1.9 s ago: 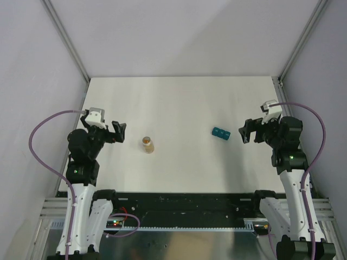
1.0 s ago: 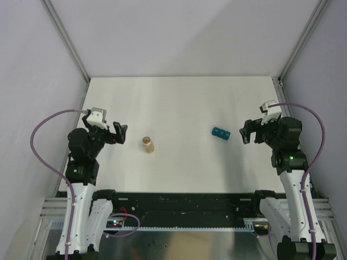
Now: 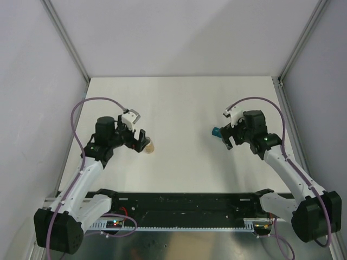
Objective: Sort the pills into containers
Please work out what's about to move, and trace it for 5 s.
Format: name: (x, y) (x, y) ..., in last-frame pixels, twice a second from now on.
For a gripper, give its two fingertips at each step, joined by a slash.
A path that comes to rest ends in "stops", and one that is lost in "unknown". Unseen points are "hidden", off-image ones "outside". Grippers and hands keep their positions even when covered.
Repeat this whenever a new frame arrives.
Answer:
teal pill organizer: (221, 133) (221, 133) (221, 133) (221, 133) (220, 134) (213, 132) (205, 138) (199, 146) stops
robot's left gripper: (135, 130)/(149, 140) (138, 131)/(151, 142) (136, 131)/(150, 143) (136, 131)/(150, 142) (136, 130)/(150, 142) (146, 121)/(159, 134) (166, 117)/(174, 136) (186, 128)/(188, 149) (194, 138)/(193, 155) (195, 141)/(195, 150) (195, 140)/(195, 150)
robot's right gripper: (223, 140)/(239, 129) (222, 139)/(234, 128) (224, 139)/(232, 128) (225, 141)/(230, 132) (223, 139)/(227, 133) (218, 136)/(222, 129) (210, 147)/(212, 139) (205, 153)/(206, 144) stops

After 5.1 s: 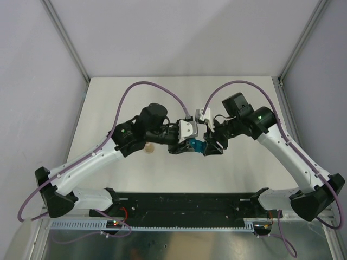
teal pill organizer: (198, 146) (199, 145) (201, 141) (200, 139) (202, 143) (201, 151) (202, 152) (202, 149) (200, 146) (197, 145) (197, 145)
robot's left gripper: (194, 140)/(195, 149) (194, 138)/(195, 155) (194, 145)/(193, 162) (189, 144)/(189, 163) (165, 122)/(173, 142) (159, 118)/(168, 138) (158, 118)/(168, 138) (158, 118)/(168, 138) (153, 116)/(164, 134) (140, 118)/(152, 134) (138, 126)/(150, 140)
robot's right gripper: (204, 153)/(205, 145) (203, 152)/(204, 145) (205, 147)/(207, 140) (204, 143)/(208, 136) (207, 151)/(211, 144) (206, 157)/(209, 151) (207, 158)/(211, 148) (209, 156)/(216, 141) (209, 143)/(218, 130) (203, 138)/(212, 126) (207, 129)/(218, 117)

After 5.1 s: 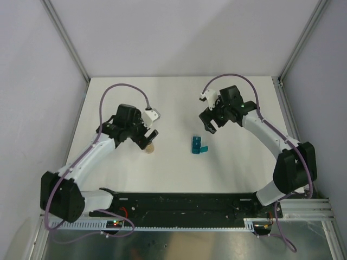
clear pill bottle: (148, 145) (148, 145) (150, 144) (166, 121) (181, 122) (182, 124) (183, 132) (184, 131) (185, 130) (186, 129) (185, 132)
orange-topped bottle cap: hidden hidden hidden hidden (173, 116) (174, 118) (175, 128) (177, 127) (178, 126) (179, 124) (177, 127)
robot's left gripper: (139, 128)/(151, 142) (142, 140)/(151, 150) (147, 140)/(153, 147) (164, 116)/(169, 124) (179, 121)/(184, 128) (181, 121)/(185, 127) (172, 118)/(177, 136) (173, 124)/(176, 144) (178, 135)/(178, 139) (179, 124)/(181, 128) (175, 114)/(183, 119)
robot's right gripper: (206, 129)/(217, 117) (204, 132)/(215, 119) (204, 135)/(215, 122) (191, 134)/(199, 117) (182, 134)/(187, 115) (181, 134)/(183, 123) (186, 144)/(187, 133) (188, 152)/(187, 142) (188, 151)/(188, 141) (190, 140)/(192, 128) (189, 128)/(193, 117)

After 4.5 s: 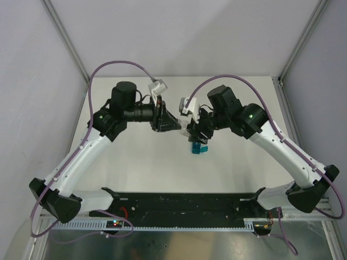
clear pill bottle: (187, 129) (185, 132) (183, 135) (181, 140) (182, 140) (187, 132) (187, 124) (186, 131) (186, 137) (188, 135) (189, 130)
orange-topped bottle cap: (179, 124) (177, 127) (175, 131) (173, 136) (174, 136) (180, 127) (180, 119) (179, 126) (178, 133) (180, 131) (183, 125)
robot's left gripper: (179, 123)/(181, 126) (175, 114)/(183, 120) (165, 123)/(169, 144) (174, 131)/(175, 149) (175, 136)/(176, 143) (179, 124)/(181, 129) (176, 114)/(185, 120) (170, 120)/(175, 138) (180, 128)/(181, 148) (182, 133)/(183, 141) (182, 124)/(187, 128)
robot's right gripper: (189, 139)/(192, 127) (189, 128)/(193, 117) (188, 143)/(190, 132) (188, 153)/(187, 143) (188, 154)/(187, 143) (190, 140)/(193, 129) (190, 130)/(194, 119) (190, 141)/(192, 130) (191, 152)/(191, 142) (193, 151)/(193, 140) (193, 139)/(196, 128)

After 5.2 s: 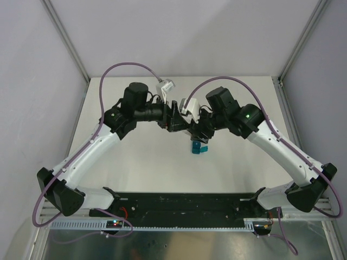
clear pill bottle: (190, 128) (188, 132) (187, 139) (188, 138) (190, 131) (190, 129) (189, 132) (187, 143) (187, 137) (188, 131) (192, 132)
orange-topped bottle cap: (183, 122) (181, 127) (179, 135) (180, 133) (183, 126) (184, 123) (182, 127) (180, 139) (180, 132) (180, 125) (176, 118)
robot's left gripper: (181, 120)/(190, 126) (176, 118)/(183, 133) (180, 126)/(181, 147) (183, 135)/(183, 142) (182, 126)/(186, 129) (181, 120)/(188, 123) (177, 121)/(183, 133) (180, 128)/(180, 150) (183, 137)/(183, 144) (181, 126)/(184, 131) (167, 113)/(171, 115)
robot's right gripper: (192, 138)/(195, 127) (192, 143)/(194, 132) (193, 152)/(192, 142) (193, 153)/(193, 143) (194, 141)/(197, 130) (193, 137)/(197, 126) (194, 143)/(196, 133) (194, 156)/(193, 146) (195, 156)/(194, 146) (195, 146)/(197, 136) (198, 143)/(201, 133)

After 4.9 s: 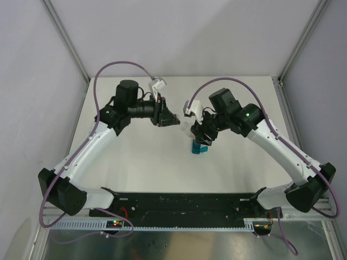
teal pill organizer: (197, 145) (197, 145) (197, 145) (197, 145) (197, 145) (197, 145) (197, 145) (197, 145) (196, 146) (193, 149) (187, 154)
clear pill bottle: (190, 131) (199, 134) (206, 137) (207, 138) (210, 136) (217, 136) (226, 136) (226, 139) stops
orange-topped bottle cap: (176, 118) hidden hidden (147, 139) (147, 139) (147, 139) (147, 139) hidden hidden hidden hidden
robot's left gripper: (176, 118)/(179, 121) (152, 118)/(158, 120) (146, 134)/(151, 136) (144, 138)/(151, 141) (144, 132)/(158, 139) (174, 118)/(186, 128) (195, 125)/(207, 135) (192, 126)/(204, 137) (190, 127)/(201, 139) (186, 132)/(197, 144) (177, 135)/(188, 149)
robot's right gripper: (196, 142)/(199, 131) (203, 145)/(206, 134) (209, 148)/(213, 138) (209, 149)/(213, 139) (212, 148)/(216, 139) (218, 144)/(224, 136) (225, 147)/(232, 140) (225, 150)/(232, 143) stops

